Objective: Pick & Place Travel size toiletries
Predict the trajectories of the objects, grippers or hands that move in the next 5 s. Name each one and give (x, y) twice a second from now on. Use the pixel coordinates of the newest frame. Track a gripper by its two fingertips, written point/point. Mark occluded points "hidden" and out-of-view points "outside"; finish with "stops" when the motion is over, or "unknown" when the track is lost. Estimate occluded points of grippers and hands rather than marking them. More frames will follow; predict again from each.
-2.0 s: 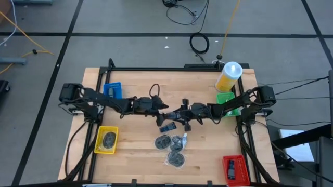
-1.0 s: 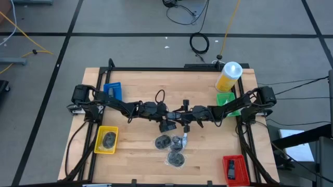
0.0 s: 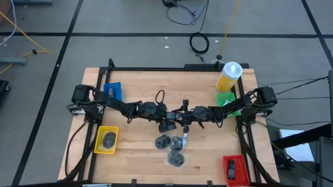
small dark toiletry bottle: (170, 115) (170, 115) (171, 114) (171, 114) (172, 113) (172, 113) (155, 108) hidden hidden hidden hidden
robot's left gripper: (174, 117)/(175, 123) (173, 113)/(175, 122) (173, 112)/(175, 121) (173, 109)/(176, 116) (173, 109)/(175, 115) (174, 111)/(175, 117) (158, 107)/(161, 112) (122, 98)/(128, 101) (110, 92)/(117, 93) (109, 92)/(116, 93) (108, 94)/(117, 96)
robot's right gripper: (172, 118)/(172, 110) (172, 118)/(172, 111) (172, 117)/(173, 110) (172, 116)/(172, 109) (172, 116)/(172, 109) (172, 117)/(173, 108) (175, 114)/(177, 102) stops

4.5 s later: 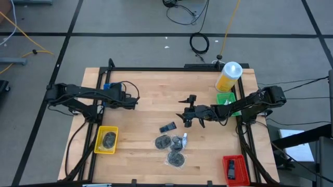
flat black toiletry container: (168, 127) (168, 127) (168, 127) (168, 127) (168, 127) (168, 127) (169, 126) (181, 127) hidden hidden (239, 169)
robot's left gripper: (109, 92)/(116, 93) (108, 94)/(117, 96) (122, 93)/(132, 96) (156, 106)/(162, 114) (160, 112)/(166, 120) (154, 114)/(160, 121) (149, 116)/(156, 122) (153, 118)/(159, 125) (154, 114)/(160, 121) (154, 111)/(160, 118) (154, 112)/(160, 119)
robot's right gripper: (176, 113)/(178, 102) (177, 113)/(179, 102) (177, 126)/(176, 114) (180, 133)/(176, 121) (175, 134)/(172, 123) (167, 133)/(164, 122) (166, 130)/(165, 124) (175, 124)/(174, 122) (215, 153)/(214, 151) (244, 174)/(243, 172) (242, 173)/(239, 169)

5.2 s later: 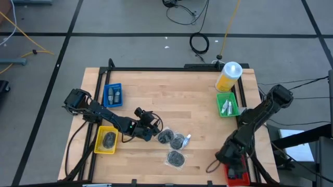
wrapped round black item: (165, 137) (165, 137) (165, 137) (165, 137) (165, 137) (165, 137) (157, 138) (147, 139) (134, 141) (107, 140) (108, 138)
robot's left gripper: (154, 112)/(160, 119) (161, 113)/(166, 122) (168, 122)/(170, 132) (166, 128)/(169, 138) (167, 130)/(171, 139) (159, 130)/(165, 135) (162, 133)/(163, 134) (159, 133)/(159, 133) (130, 138)/(130, 138) (102, 135)/(102, 135) (102, 135)/(102, 135)
robot's right gripper: (238, 171)/(235, 165) (193, 141)/(192, 135) (190, 131)/(189, 126) (183, 130)/(183, 124) stops

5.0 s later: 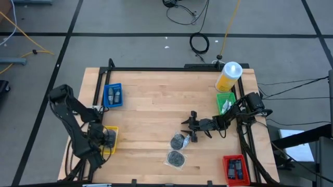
small white toothpaste tube: (186, 141) (186, 141) (186, 141) (186, 141) (188, 140) (191, 137) hidden hidden hidden (224, 105) (224, 105)
robot's left gripper: (102, 135)/(102, 135) (100, 135)/(101, 136) (125, 124)/(131, 129) (157, 120)/(162, 129) (172, 121)/(176, 130) (172, 120)/(175, 128) (172, 119)/(176, 127) (172, 120)/(176, 129) (173, 123)/(176, 132) (165, 131)/(168, 140) (170, 125)/(174, 133)
robot's right gripper: (180, 130)/(181, 124) (180, 130)/(181, 124) (188, 139)/(186, 132) (189, 146)/(185, 138) (185, 143)/(184, 137) (199, 134)/(198, 134) (220, 107)/(220, 106) (225, 103)/(228, 102) (204, 104)/(209, 100) (191, 127)/(191, 121) (190, 133)/(189, 127)

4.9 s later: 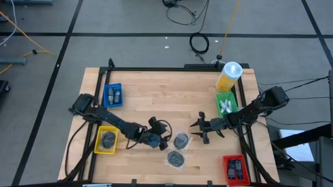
wrapped round black item: (181, 141) (181, 141) (181, 140) (181, 140) (179, 137) (177, 135) (177, 130) (179, 131) (182, 131) (181, 131) (175, 132)
robot's left gripper: (168, 126)/(172, 134) (175, 124)/(179, 132) (178, 126)/(182, 133) (178, 129)/(181, 135) (179, 131)/(179, 131) (178, 127)/(178, 127) (178, 126)/(178, 126) (177, 122)/(179, 127) (181, 126)/(183, 135) (181, 127)/(182, 131) (179, 130)/(180, 131)
robot's right gripper: (190, 133)/(189, 127) (190, 133)/(189, 127) (190, 134)/(190, 128) (190, 134)/(190, 128) (190, 134)/(190, 128) (189, 136)/(188, 127) (180, 133)/(181, 126) (183, 131)/(183, 130) (185, 131)/(185, 129) stops

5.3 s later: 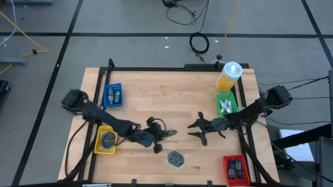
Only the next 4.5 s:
wrapped round black item: (169, 133) (138, 136) (112, 138) (110, 139) (107, 140) (107, 140) (108, 140) (108, 139) hidden hidden
robot's left gripper: (169, 133)/(169, 134) (137, 138)/(138, 138) (105, 136)/(107, 137) (105, 138)/(106, 138) (100, 138)/(107, 139) (91, 143)/(94, 144) (108, 133)/(110, 134) (106, 141)/(107, 141) (113, 135)/(113, 136) (143, 129)/(143, 129)
robot's right gripper: (187, 133)/(187, 128) (188, 133)/(188, 128) (188, 133)/(188, 128) (188, 133)/(188, 128) (188, 133)/(188, 128) (188, 131)/(187, 126) (188, 130)/(187, 125) (187, 128)/(187, 123) (189, 142)/(187, 137) (188, 158)/(184, 149)

